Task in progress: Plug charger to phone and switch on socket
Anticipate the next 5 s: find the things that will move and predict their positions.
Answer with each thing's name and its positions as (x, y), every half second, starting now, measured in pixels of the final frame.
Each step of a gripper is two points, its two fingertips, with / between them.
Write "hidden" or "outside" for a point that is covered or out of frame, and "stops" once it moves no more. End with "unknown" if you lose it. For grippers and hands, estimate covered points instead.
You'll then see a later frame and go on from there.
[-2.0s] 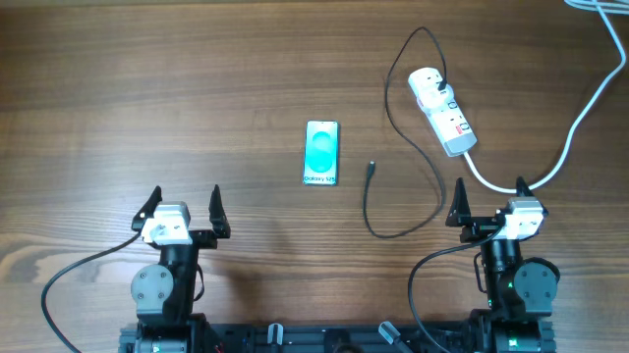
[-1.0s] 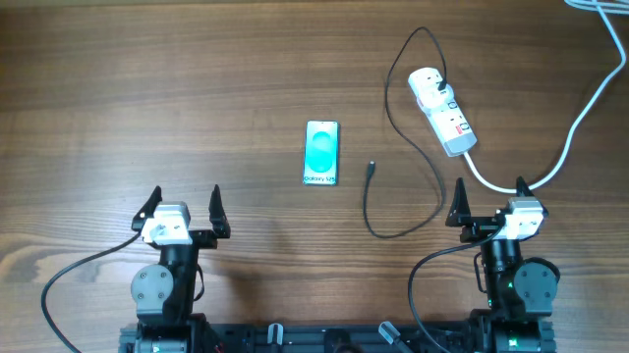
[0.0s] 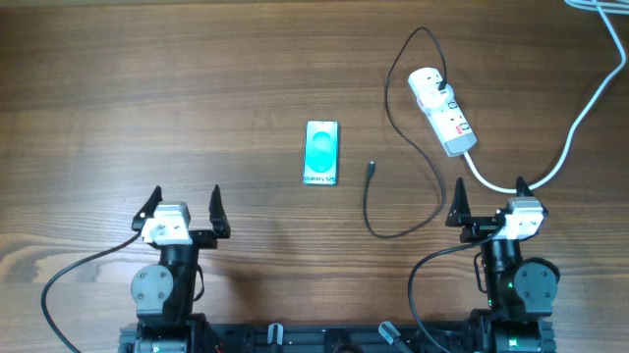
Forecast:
robot's left gripper: (162, 188)/(215, 187) (222, 181)/(270, 220) (171, 195)/(231, 244) (185, 102)/(238, 132) (226, 111)/(266, 117) (266, 127)/(317, 127) (289, 124)/(338, 119) (295, 145)/(341, 143) (301, 146)/(345, 144) (300, 152)/(342, 152) (300, 150)/(342, 153)

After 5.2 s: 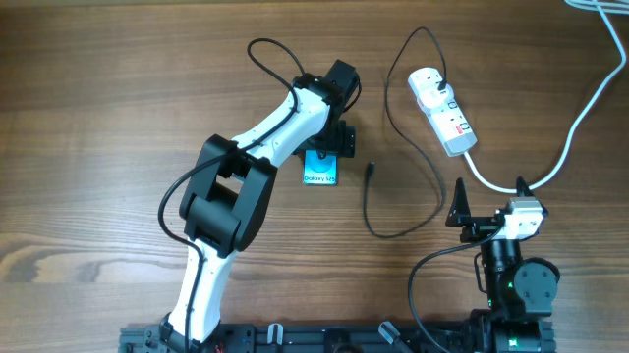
blue-screen Galaxy phone: (320, 153) (320, 153) (320, 153) (320, 153) (320, 153) (320, 153) (320, 153) (318, 153) (317, 152) (315, 151) (311, 140)
robot's left gripper: (299, 150)/(342, 153) (300, 150)/(342, 153) (302, 151)/(339, 154) (303, 151)/(338, 154) (303, 152)/(339, 154) (299, 153)/(341, 157) (301, 153)/(338, 158) (304, 154)/(335, 158) (304, 153)/(336, 156) (300, 153)/(331, 152) (300, 147)/(331, 142)

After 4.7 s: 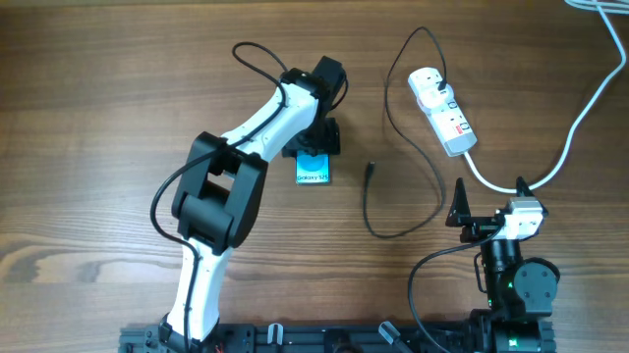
blue-screen Galaxy phone: (313, 151) (310, 133) (321, 155) (327, 174) (326, 174) (324, 174) (323, 176) (325, 176) (306, 168) (310, 164) (324, 138)
robot's left gripper: (298, 154)/(329, 153) (302, 146)/(333, 138) (309, 163)/(341, 161) (309, 173)/(347, 171) (306, 172)/(347, 172) (309, 175)/(342, 176) (305, 179)/(347, 179) (311, 180)/(342, 180) (291, 179)/(321, 176) (297, 172)/(328, 163) (318, 151)/(336, 128)

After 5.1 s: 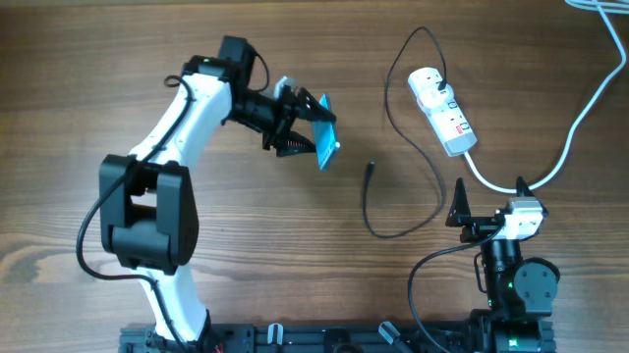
blue-screen Galaxy phone: (326, 132) (309, 106) (304, 105) (304, 105) (304, 105) hidden hidden hidden (312, 98) (311, 101) hidden
robot's left gripper: (320, 144)/(333, 118) (308, 121)/(309, 88) (303, 120)/(304, 86) (303, 120)/(304, 86) (303, 120)/(304, 86) (303, 120)/(304, 86) (304, 120)/(304, 86) (303, 121)/(303, 84) (302, 115)/(302, 84) (301, 110)/(300, 88) (301, 106)/(301, 93)
robot's right gripper: (461, 179)/(517, 178) (460, 177)/(517, 175) (441, 195)/(459, 176) (396, 153)/(416, 138) (274, 131)/(333, 118) (297, 109)/(329, 107) (297, 107)/(316, 105) (303, 107)/(305, 107) (309, 97)/(310, 98) (305, 102)/(305, 104) (300, 106)/(300, 108)

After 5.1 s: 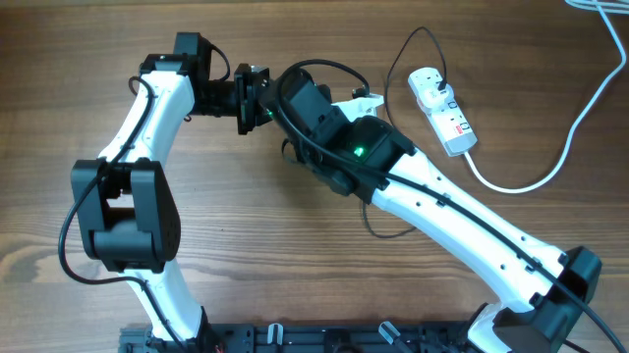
blue-screen Galaxy phone: hidden hidden (213, 108) (202, 117) stops
robot's left gripper: (301, 105)/(301, 95) (293, 95)/(293, 93) (212, 102)/(213, 102) (197, 113)/(198, 112) stops
robot's right gripper: (299, 105)/(300, 107) (290, 79)/(329, 120) (367, 152)/(409, 159) (360, 180)/(380, 183) (361, 177)/(380, 180) (360, 176)/(379, 179) (363, 177)/(377, 180) (366, 178)/(376, 180) stops

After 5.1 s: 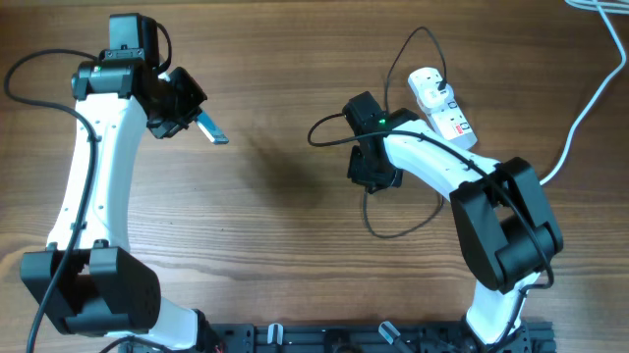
blue-screen Galaxy phone: (202, 117) (229, 95) (257, 74) (277, 79) (294, 83) stops
black charger cable: (404, 135) (393, 134) (381, 133) (376, 132) (371, 130) stops
robot's left gripper: (196, 112)/(197, 112) (203, 106)/(204, 106) (259, 73)/(259, 73) (293, 82)/(293, 82) stops
robot's right gripper: (367, 181)/(373, 182) (364, 181)/(364, 182) (325, 170)/(325, 170) (311, 174)/(312, 174) (303, 166)/(303, 166) (301, 161)/(301, 161) (303, 162)/(304, 162) (302, 161)/(303, 161) (302, 160)/(302, 160) (303, 159)/(303, 159) (299, 163)/(300, 163)

